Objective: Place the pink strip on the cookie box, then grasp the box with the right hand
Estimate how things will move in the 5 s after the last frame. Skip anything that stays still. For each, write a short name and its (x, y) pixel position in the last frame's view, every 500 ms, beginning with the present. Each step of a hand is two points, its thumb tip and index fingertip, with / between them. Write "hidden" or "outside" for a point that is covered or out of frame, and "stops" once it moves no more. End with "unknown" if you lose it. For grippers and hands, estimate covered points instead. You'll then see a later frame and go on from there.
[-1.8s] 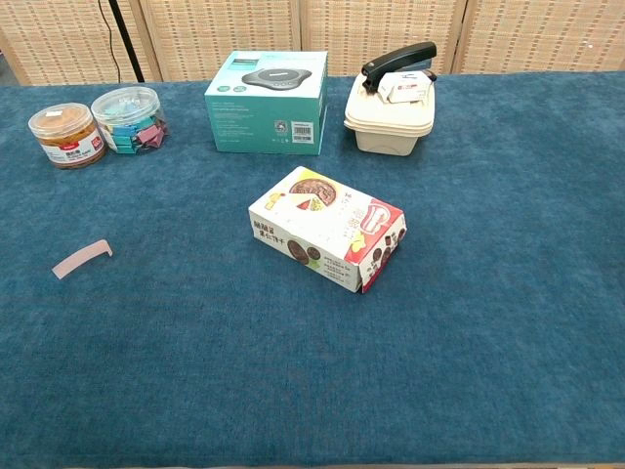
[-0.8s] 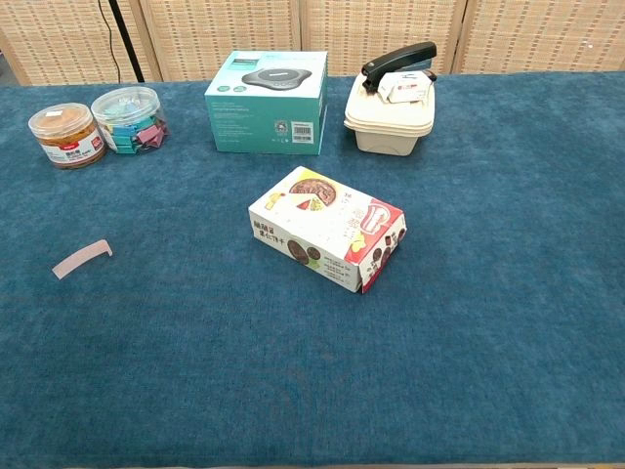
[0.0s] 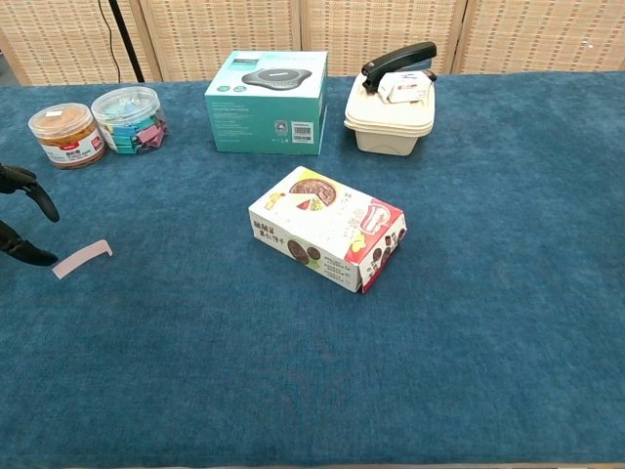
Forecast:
pink paper strip: (83, 256) (83, 256) (83, 256) (83, 256) (83, 256) (83, 256) (84, 257) (79, 259) (77, 259) (97, 202) (146, 152)
left robot hand: (57, 259)/(56, 220) (71, 265)/(69, 233) (82, 274)/(79, 245) (83, 272)/(82, 250) (83, 271)/(83, 254) (81, 274)/(78, 257) (78, 272)/(76, 259) (73, 266)/(73, 257) (69, 262)/(71, 255) (87, 201)/(91, 192) (136, 146)/(143, 139)

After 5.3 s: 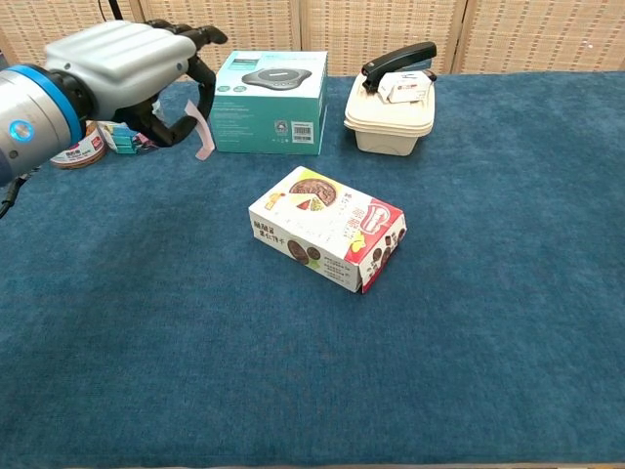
pink paper strip: (201, 130) (265, 148) (299, 176) (317, 191) (321, 197) stops
left robot hand: (193, 119)/(201, 116) (258, 137)/(267, 134) (294, 165)/(304, 162) (314, 174)/(325, 169) (312, 172)/(337, 146) (249, 146)/(277, 59) (52, 116)/(24, 0) outside outside outside outside
right robot hand: outside outside outside outside outside outside outside outside (478, 278)/(373, 150) (389, 277)/(291, 172) (380, 267)/(315, 201)

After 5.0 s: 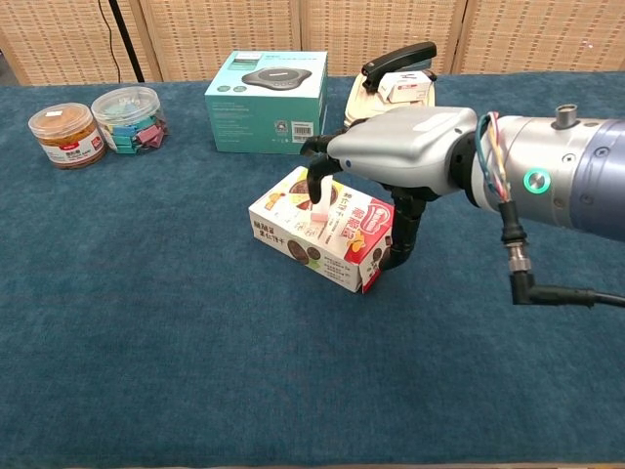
right robot hand: (380, 267)/(315, 201) (363, 255)/(313, 202) (322, 217)/(297, 207) (322, 184)/(302, 197) (344, 191)/(321, 201) (344, 197)/(322, 207) (341, 202)/(320, 211) (339, 209)/(318, 215) (341, 215)/(321, 222) (345, 217)/(327, 225) (338, 218)/(321, 226)

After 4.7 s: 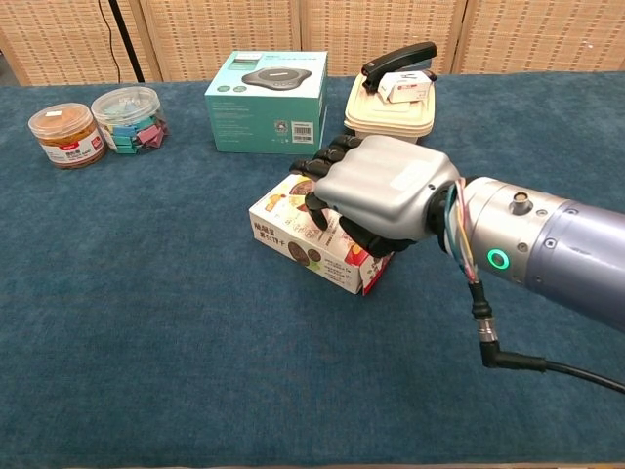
right robot hand: (342, 220)/(324, 229) (335, 216)/(318, 224) (329, 215)/(314, 223) (331, 216)/(316, 225) (334, 218)/(321, 227) (323, 218)/(316, 232) (325, 213)/(313, 225) (321, 214)/(312, 225) (326, 209)/(322, 225) (313, 212)/(310, 227) (324, 212)/(321, 229)

